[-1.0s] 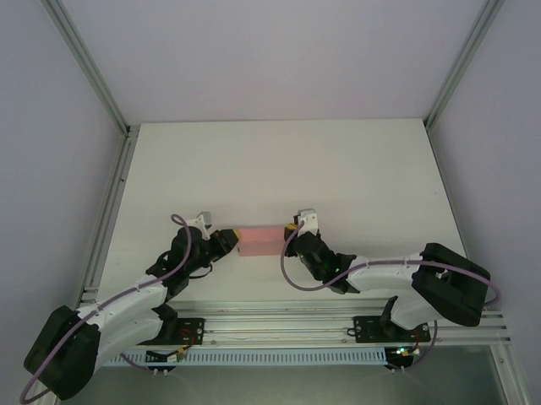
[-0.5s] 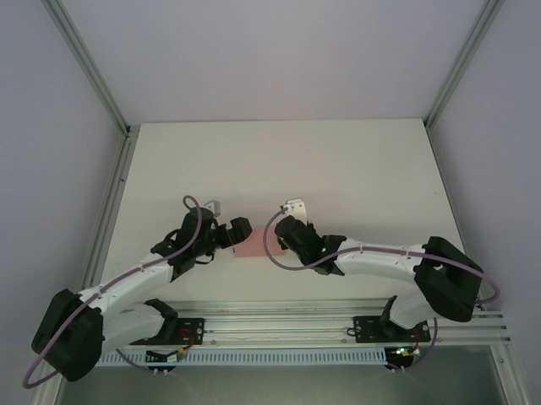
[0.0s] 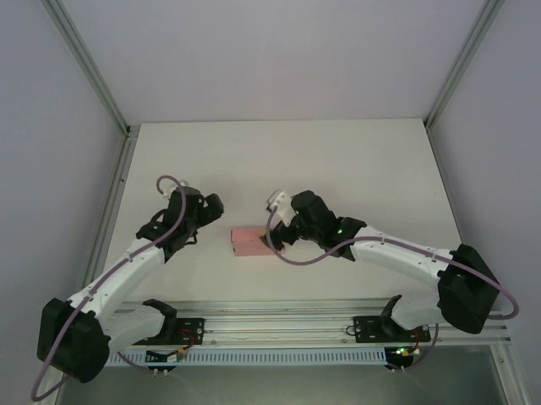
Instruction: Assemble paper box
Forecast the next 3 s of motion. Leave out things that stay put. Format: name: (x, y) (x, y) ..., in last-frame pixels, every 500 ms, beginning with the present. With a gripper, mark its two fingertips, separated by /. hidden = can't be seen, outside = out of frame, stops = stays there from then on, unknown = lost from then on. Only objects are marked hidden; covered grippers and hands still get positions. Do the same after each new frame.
pink paper box: (257, 242) (259, 242) (266, 215) (272, 203) (275, 209) stops
robot's left gripper: (186, 212)/(214, 199) (166, 228)/(192, 211) (162, 229)/(188, 212) (162, 230)/(188, 213) (160, 229)/(187, 212) (158, 211)/(187, 202) (163, 202)/(191, 196)
robot's right gripper: (263, 229)/(284, 205) (257, 247)/(256, 217) (269, 221)/(270, 208) (276, 207)/(275, 193) (281, 215)/(291, 185) (354, 184)/(384, 185) (354, 175)/(384, 175)

